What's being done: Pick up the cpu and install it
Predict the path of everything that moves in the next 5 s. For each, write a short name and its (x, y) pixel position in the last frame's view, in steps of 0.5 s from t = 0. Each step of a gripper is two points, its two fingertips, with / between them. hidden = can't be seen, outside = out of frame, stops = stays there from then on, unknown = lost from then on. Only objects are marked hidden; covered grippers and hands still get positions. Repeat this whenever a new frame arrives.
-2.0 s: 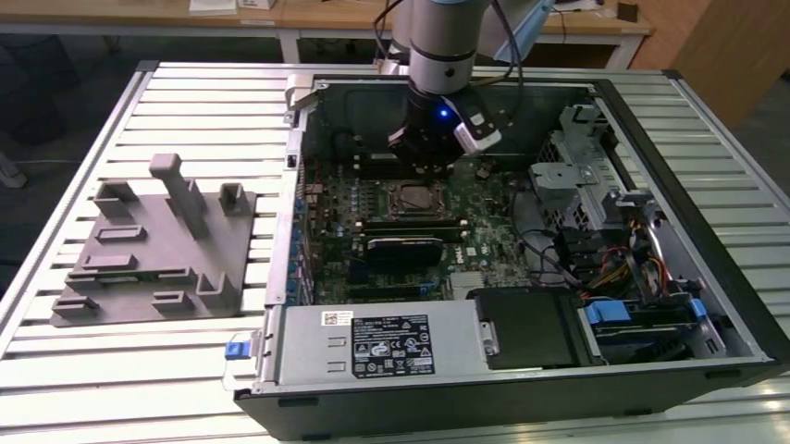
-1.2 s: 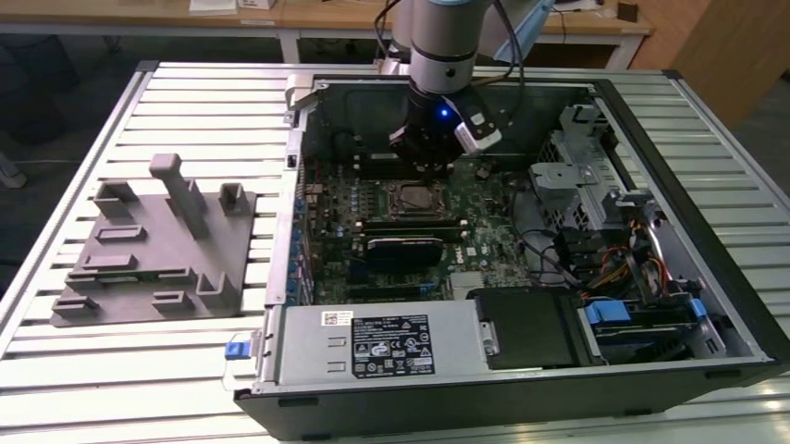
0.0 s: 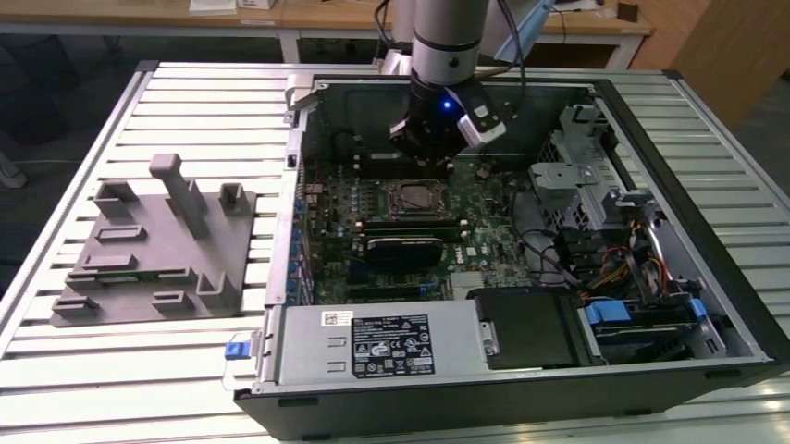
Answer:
gripper: (427, 180)/(427, 180) (427, 181)/(427, 181) (427, 182)/(427, 182) (428, 183)/(427, 183) (428, 186)/(428, 186) (428, 188)/(428, 188) (429, 187)/(428, 187) (430, 181)/(429, 182) (431, 186)/(430, 186) (432, 192)/(431, 193) (433, 198)/(432, 198)

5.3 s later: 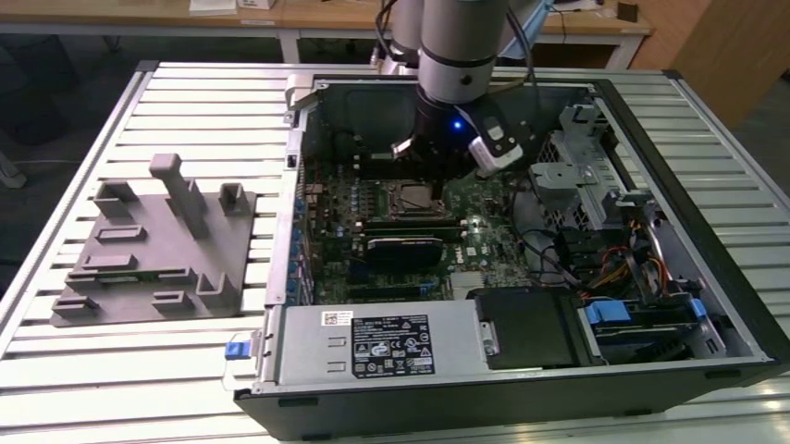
metal CPU socket lever: (433, 203) (433, 203) (432, 203) (429, 204) (425, 204) (420, 205) stops
gripper: (433, 202)/(433, 202) (435, 208)/(434, 208) (432, 210)/(432, 210) (427, 212)/(426, 212) (419, 213)/(418, 213) (413, 214)/(412, 214) (409, 216)/(409, 216) stops

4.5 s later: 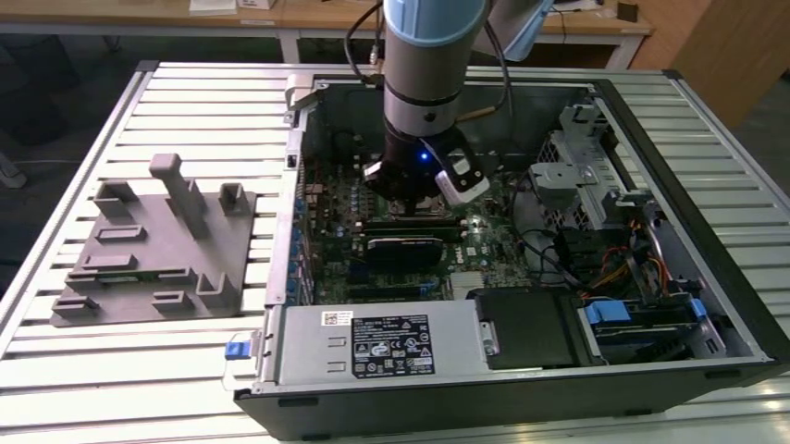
gripper: (408, 216)/(408, 216) (406, 219)/(406, 219) (401, 219)/(401, 220) (400, 222)/(400, 222) (399, 222)/(399, 222) (396, 222)/(396, 222) (394, 223)/(394, 223) stops

